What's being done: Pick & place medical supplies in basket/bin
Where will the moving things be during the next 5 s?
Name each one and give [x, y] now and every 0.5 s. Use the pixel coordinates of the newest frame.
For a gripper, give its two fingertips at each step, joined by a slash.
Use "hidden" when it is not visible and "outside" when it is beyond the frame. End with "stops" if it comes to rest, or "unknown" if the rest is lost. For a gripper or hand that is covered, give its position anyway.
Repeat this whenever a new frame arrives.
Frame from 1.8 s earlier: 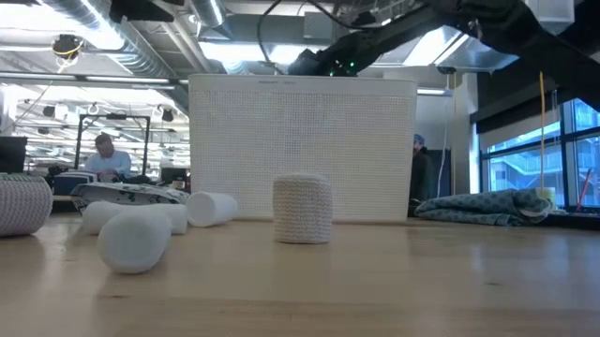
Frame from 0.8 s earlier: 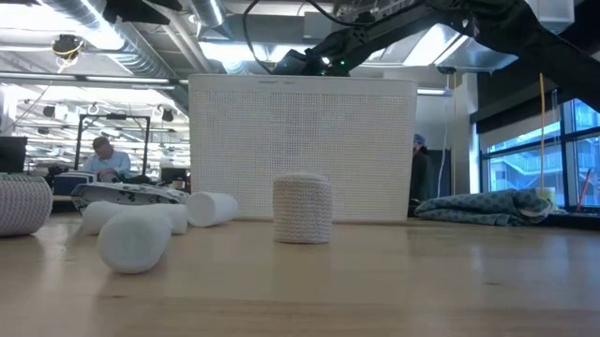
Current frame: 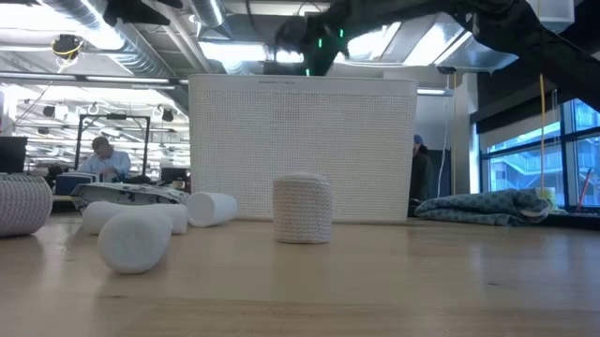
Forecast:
robot's left gripper: [171, 25]/[183, 10] [178, 20]/outside [178, 12]/outside [147, 62]/[152, 44] [131, 85]/[140, 69] [115, 90]/[121, 72] [102, 89]/[116, 72] [78, 74]/[94, 51] outside outside outside
robot's right gripper: [269, 129]/[274, 128] [247, 38]/[251, 40] outside/[236, 13] [303, 94]/[315, 114] [284, 132]/[303, 148] [211, 86]/[227, 109] [74, 15]/[81, 24] [59, 82]/[77, 91] [253, 73]/[245, 92] [288, 29]/[276, 55] [295, 34]/[282, 60]

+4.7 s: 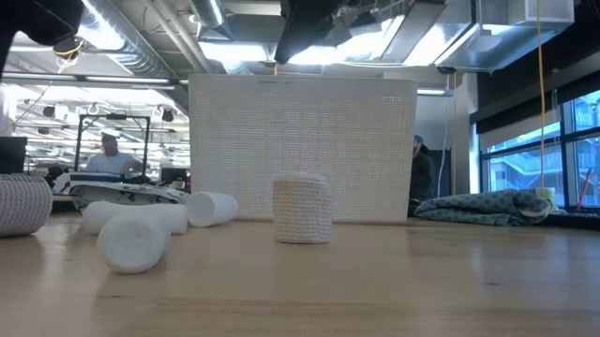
pinkish elastic bandage roll: [19, 205] [19, 205] [16, 205] [117, 36] [201, 31] hidden hidden hidden hidden hidden hidden
robot's left gripper: outside outside outside [113, 34]/[123, 25] outside [279, 78]/[282, 76] [264, 153]/[264, 153] [262, 167]/[263, 168] [259, 167]/[260, 168] [271, 118]/[276, 118] [259, 19]/[268, 7]
robot's right gripper: [296, 35]/[283, 60] [295, 34]/[282, 60] [295, 35]/[282, 60] outside/[362, 21] outside [349, 27]/[361, 37] [353, 40]/[366, 48] [353, 38]/[365, 48] [361, 38]/[371, 51] [368, 41]/[377, 53] [361, 32]/[370, 47]

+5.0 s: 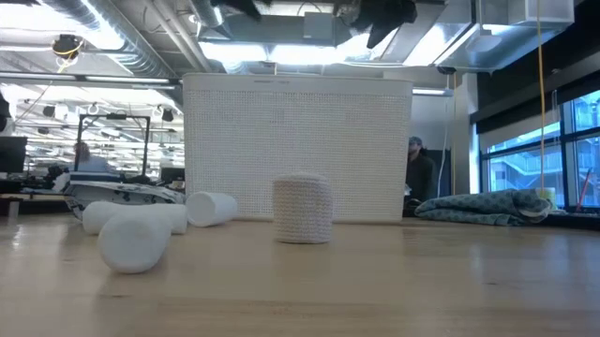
beige elastic bandage roll: [303, 209] [303, 209] [303, 209] [303, 209] [303, 209] [303, 209] [303, 209] [303, 209] [302, 209] [300, 209] [295, 163]
robot's left gripper: [259, 19]/[268, 7] outside [161, 42]/[182, 37] [118, 85]/[141, 78] [98, 64]/[122, 47] [90, 56]/[111, 36] [96, 53]/[117, 32] [103, 50]/[126, 28] [100, 50]/[124, 25] stops
robot's right gripper: [361, 32]/[370, 47] outside/[372, 24] outside outside [340, 24]/[345, 47] [338, 67]/[342, 89] [333, 129]/[341, 145] [339, 145]/[353, 159] [309, 195]/[336, 192] [278, 193]/[307, 198] [275, 191]/[285, 197]

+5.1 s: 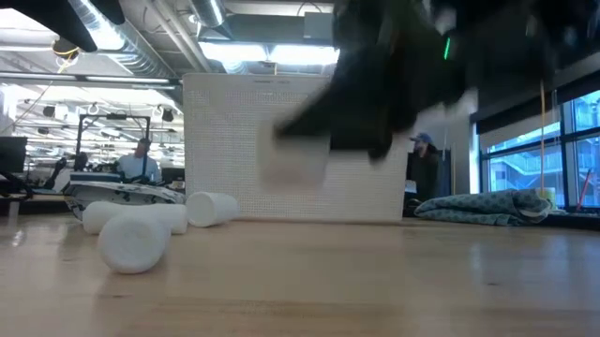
beige elastic bandage roll: [293, 152] [322, 4] hidden hidden hidden hidden hidden hidden hidden hidden hidden
robot's left gripper: [95, 51]/[120, 27] [132, 34]/[155, 9] [161, 42]/[181, 30] [152, 50]/[172, 46] [146, 58]/[166, 58] [147, 60]/[166, 59] [148, 69]/[167, 63] [148, 70]/[167, 62] [153, 69]/[171, 59] [134, 56]/[138, 36] outside
robot's right gripper: [277, 145]/[282, 155] outside [274, 50]/[277, 54] [271, 149]/[274, 151] [271, 173]/[274, 175] [262, 164]/[269, 170] [261, 84]/[269, 91] outside/[261, 1] outside/[249, 42] [163, 77]/[211, 125] [368, 65]/[385, 115]

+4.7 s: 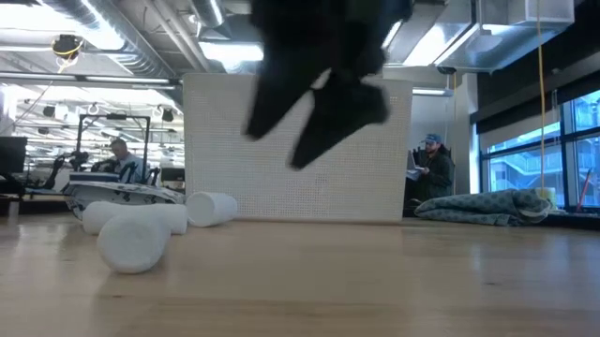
white gauze roll: [135, 240] [135, 240] [137, 239] [154, 232] hidden hidden hidden hidden hidden hidden hidden
robot's left gripper: outside [158, 66]/[89, 36] [163, 203]/[105, 205] [147, 232]/[117, 235] outside [276, 76]/[277, 75] [263, 144]/[263, 145] [262, 167]/[261, 168] [259, 152]/[259, 154] [286, 18]/[290, 13] outside
robot's right gripper: [253, 136]/[294, 165] [417, 37]/[429, 91] outside/[476, 20] outside outside outside outside outside outside outside outside

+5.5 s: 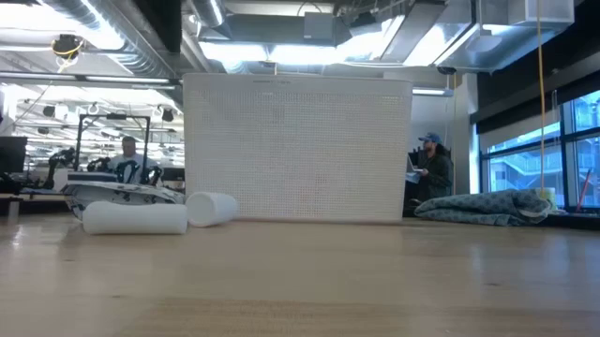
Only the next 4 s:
white gauze roll: [135, 218] [135, 218] [130, 208] [125, 198] [186, 121] [247, 67] hidden hidden hidden
robot's left gripper: [174, 55]/[175, 45] [168, 158]/[169, 154] [141, 204]/[134, 206] [117, 210]/[114, 210] outside [249, 71]/[250, 69] [247, 150]/[246, 151] [244, 174]/[242, 174] [243, 127]/[244, 127]
robot's right gripper: outside outside outside outside outside outside outside/[442, 6] stops

